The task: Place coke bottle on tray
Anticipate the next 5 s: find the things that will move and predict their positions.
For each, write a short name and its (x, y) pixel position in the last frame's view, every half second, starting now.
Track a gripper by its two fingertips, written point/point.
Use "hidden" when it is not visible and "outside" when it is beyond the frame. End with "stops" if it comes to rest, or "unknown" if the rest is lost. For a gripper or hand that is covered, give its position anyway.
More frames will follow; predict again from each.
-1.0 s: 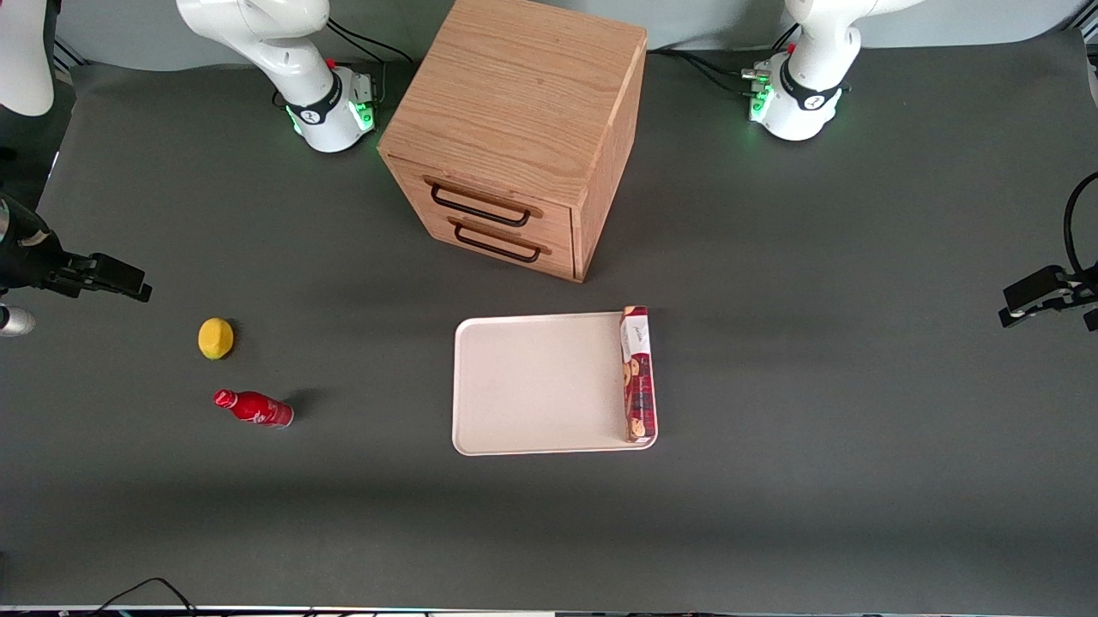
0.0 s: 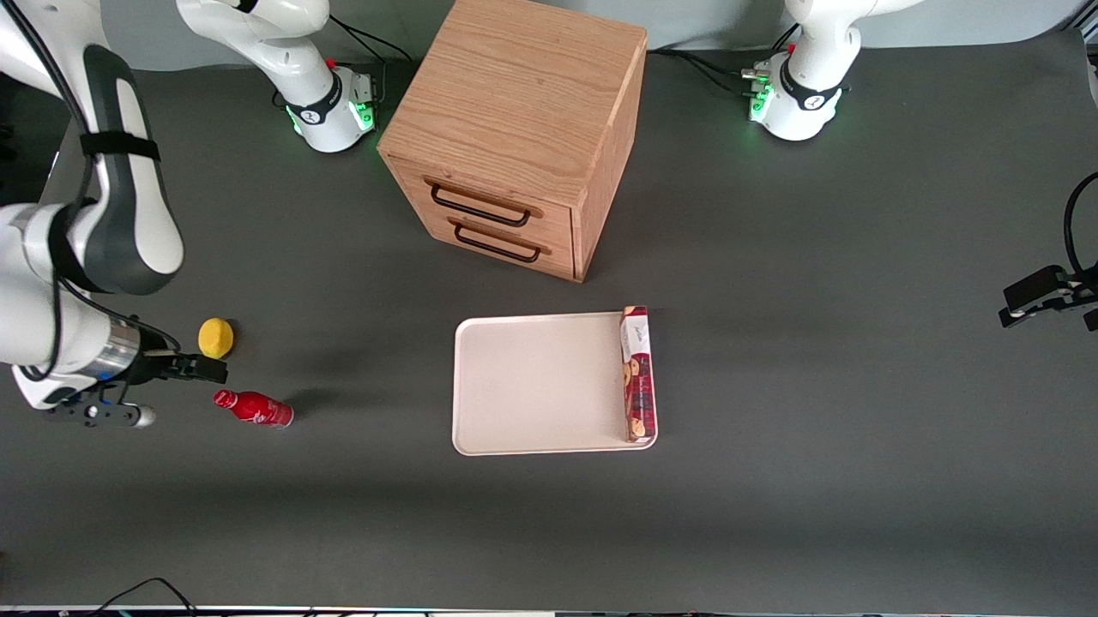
red coke bottle: (256, 408) (256, 408) (256, 408) (251, 404) (243, 397) (289, 387) (368, 376) (447, 365) (475, 359) stops
left gripper: (225, 379)/(225, 365) (237, 389)/(239, 376) (249, 400)/(253, 388) (244, 401)/(248, 388) (228, 395)/(230, 380) (274, 390)/(277, 375) (359, 386)/(364, 371) (444, 382)/(451, 368) (474, 384)/(480, 371) (392, 380)/(399, 366) (241, 353)/(245, 337)

